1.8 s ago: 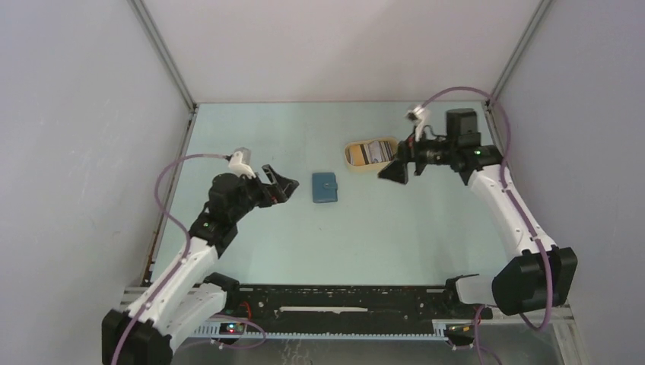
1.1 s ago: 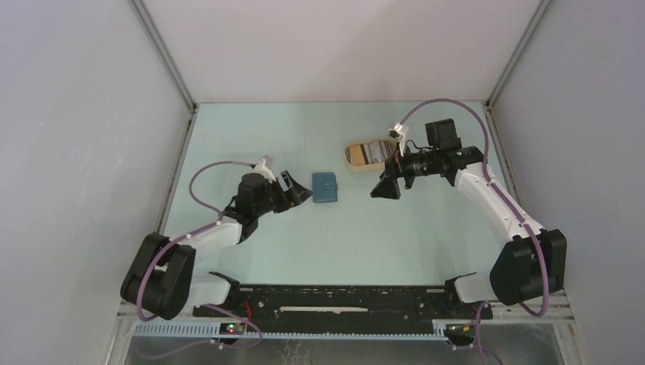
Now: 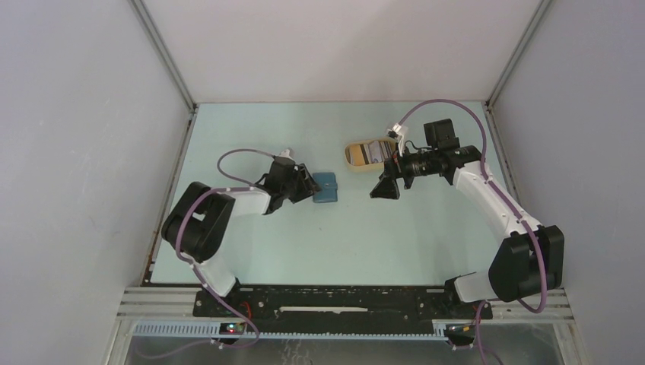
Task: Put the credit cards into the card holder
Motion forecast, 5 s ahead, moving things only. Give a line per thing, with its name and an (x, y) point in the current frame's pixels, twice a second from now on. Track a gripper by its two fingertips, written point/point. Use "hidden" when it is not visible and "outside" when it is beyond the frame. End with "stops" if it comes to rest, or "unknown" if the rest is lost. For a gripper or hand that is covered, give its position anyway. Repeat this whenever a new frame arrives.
blue card holder: (324, 188) (333, 201) (342, 215) (354, 227) (357, 230) (358, 231) (358, 231) (362, 232) (360, 231) (356, 229) (355, 227)
robot's left gripper: (310, 194)/(320, 189) (320, 191)/(320, 191) (333, 218)/(333, 218) (345, 229)/(345, 229) (348, 232)/(348, 232) (349, 233)/(349, 233) (348, 233)/(348, 233) (346, 232)/(347, 232) (332, 227)/(347, 226) (334, 228)/(349, 228) (331, 233)/(336, 232)
robot's right gripper: (371, 194)/(379, 179) (371, 195)/(379, 180) (373, 235)/(374, 212) (370, 240)/(367, 216) (365, 241)/(362, 220) (362, 240)/(360, 226) (360, 231)/(360, 231) (372, 229)/(372, 229) (367, 226)/(367, 226) (365, 222)/(365, 222) (369, 219)/(369, 219)

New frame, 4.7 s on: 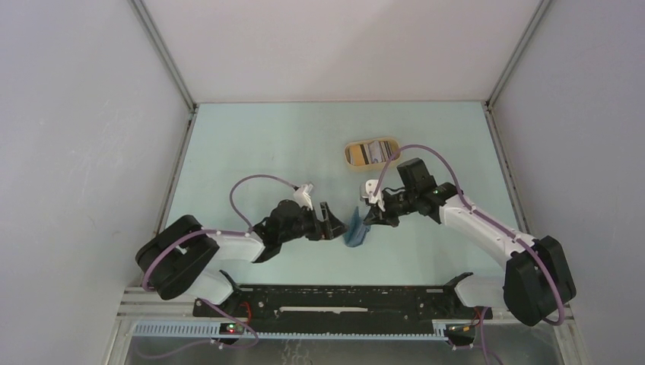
robot's left gripper: (332, 228)/(348, 228) (334, 232)/(334, 232) (325, 229)/(330, 229) (318, 218)/(324, 219) (326, 220)/(337, 223) (340, 211)/(357, 215) (345, 222)/(349, 223) (339, 227)/(339, 227) (335, 226)/(335, 226) (336, 227)/(336, 227) (338, 232)/(338, 232)
robot's right gripper: (364, 221)/(364, 221) (373, 219)/(373, 219) (386, 243)/(384, 232) (370, 232)/(369, 228) (370, 224)/(370, 220) (381, 236)/(380, 221) (383, 236)/(383, 231) (378, 222)/(378, 222) (377, 218)/(377, 218) (385, 232)/(384, 227) (361, 229)/(361, 219)

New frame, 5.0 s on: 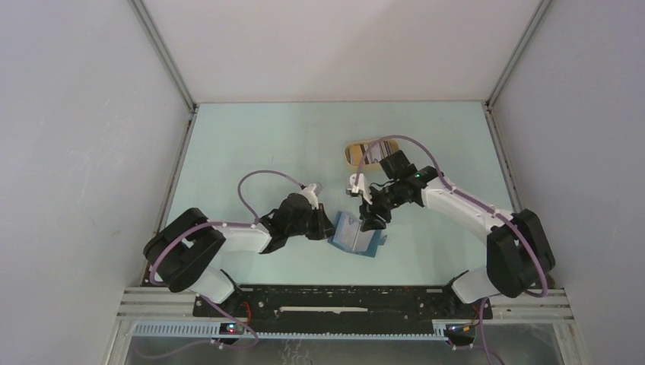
blue card holder: (356, 234) (352, 229) (351, 222) (351, 219) (351, 219) (351, 219) (352, 219) (352, 219) (352, 219) (353, 216) (357, 212)
robot's left gripper: (338, 232)/(338, 232) (334, 228)/(334, 228) (333, 220)/(333, 220) (334, 220)/(334, 220) (334, 220)/(334, 220) (335, 220)/(335, 220) (335, 220)/(335, 220) (335, 220)/(335, 220) (335, 220)/(335, 220) (334, 221)/(334, 221) (323, 224)/(328, 221)
robot's right gripper: (361, 229)/(361, 220) (343, 230)/(349, 222) (335, 224)/(348, 221) (336, 221)/(347, 219) (338, 222)/(347, 220) (338, 220)/(349, 218) (338, 221)/(350, 218) (337, 223)/(350, 219) (337, 224)/(350, 219) (342, 220)/(354, 217) (347, 216)/(359, 212)

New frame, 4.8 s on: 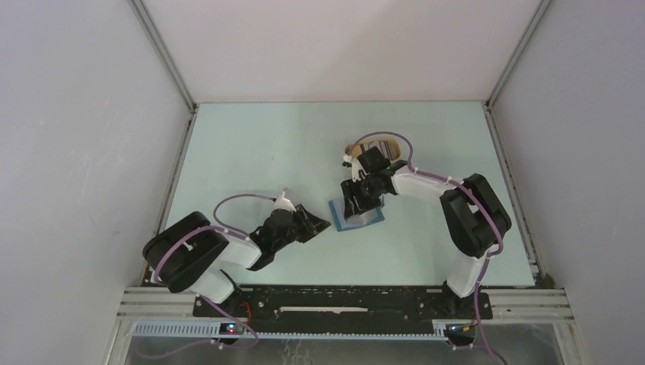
robot's left gripper: (325, 224)/(329, 222) (333, 218)/(334, 218) (341, 215)/(341, 215) (341, 215)/(342, 214) (344, 214)/(346, 212) (350, 206)/(352, 205) (355, 203)/(356, 202) (359, 201)/(360, 200) (335, 197)/(345, 195) (327, 214)/(340, 210) (336, 212)/(344, 207)
robot's right gripper: (347, 217)/(359, 212) (348, 216)/(359, 212) (349, 216)/(360, 212) (349, 216)/(360, 212) (349, 216)/(360, 213) (352, 212)/(365, 211) (356, 210)/(368, 208) (372, 201)/(378, 200) (364, 209)/(366, 208) (376, 213)/(377, 213) (376, 214)/(377, 213)

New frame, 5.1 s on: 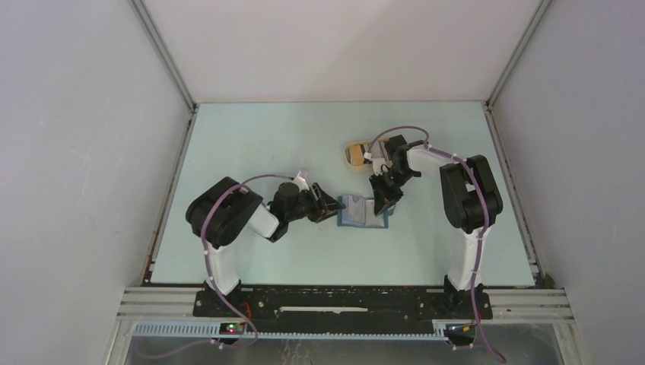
blue card holder: (363, 212) (370, 212) (374, 210) (374, 212) (374, 213) (374, 213) (374, 213) (375, 213) (376, 212) (375, 213) (380, 209)
robot's left gripper: (339, 212)/(345, 206) (346, 211)/(350, 207) (350, 213)/(351, 212) (356, 209)/(357, 207) (357, 208)/(359, 205) (351, 217)/(355, 212) (351, 212)/(357, 208) (353, 215)/(359, 211) (356, 213)/(362, 209) (364, 211)/(368, 207) (371, 202)/(375, 198)

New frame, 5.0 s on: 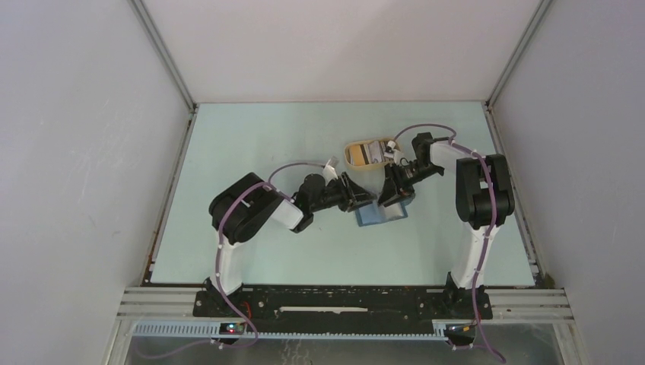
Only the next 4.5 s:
robot's left gripper: (373, 201)/(376, 197) (377, 199)/(381, 195) (367, 200)/(374, 197) (364, 205)/(371, 203) (375, 206)/(378, 205) (381, 203)/(383, 203) (384, 201)/(384, 201) (376, 201)/(376, 201) (367, 211)/(367, 211) (373, 211)/(373, 211)
robot's right gripper: (378, 204)/(383, 205) (380, 203)/(384, 204) (391, 199)/(394, 198) (391, 208)/(391, 208) (391, 208)/(391, 208) (391, 208)/(392, 208) (391, 207)/(392, 207) (394, 202)/(396, 202) (385, 193)/(386, 194) (373, 199)/(374, 200)

